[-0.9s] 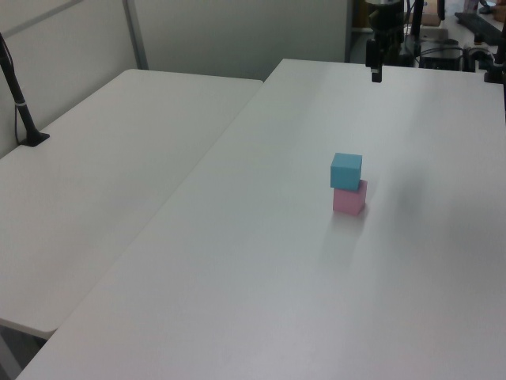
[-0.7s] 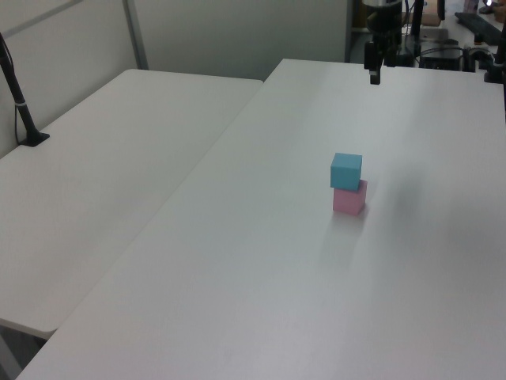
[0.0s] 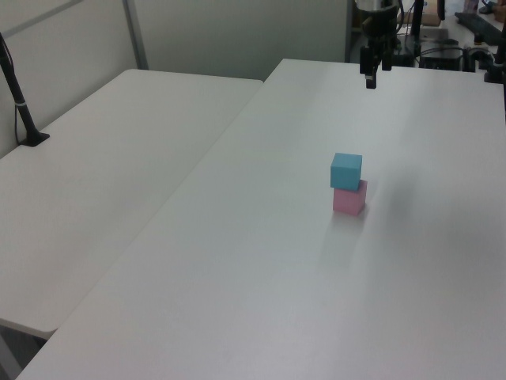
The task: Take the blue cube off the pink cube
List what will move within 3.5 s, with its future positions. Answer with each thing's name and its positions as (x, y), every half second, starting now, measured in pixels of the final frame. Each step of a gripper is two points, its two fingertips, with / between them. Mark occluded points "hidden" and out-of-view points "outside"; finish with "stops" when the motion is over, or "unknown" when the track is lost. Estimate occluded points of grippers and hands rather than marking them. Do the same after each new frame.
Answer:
blue cube: (346, 171) (346, 171) (346, 171) (347, 172) (367, 145) (404, 119) (409, 138) (409, 148)
gripper: (386, 72)/(372, 89) (350, 110)/(339, 130) (339, 138)/(329, 159) (347, 158)/(341, 178) (362, 144)/(360, 156) (408, 110)/(406, 120) (410, 131)/(408, 141) (413, 129)/(410, 143)

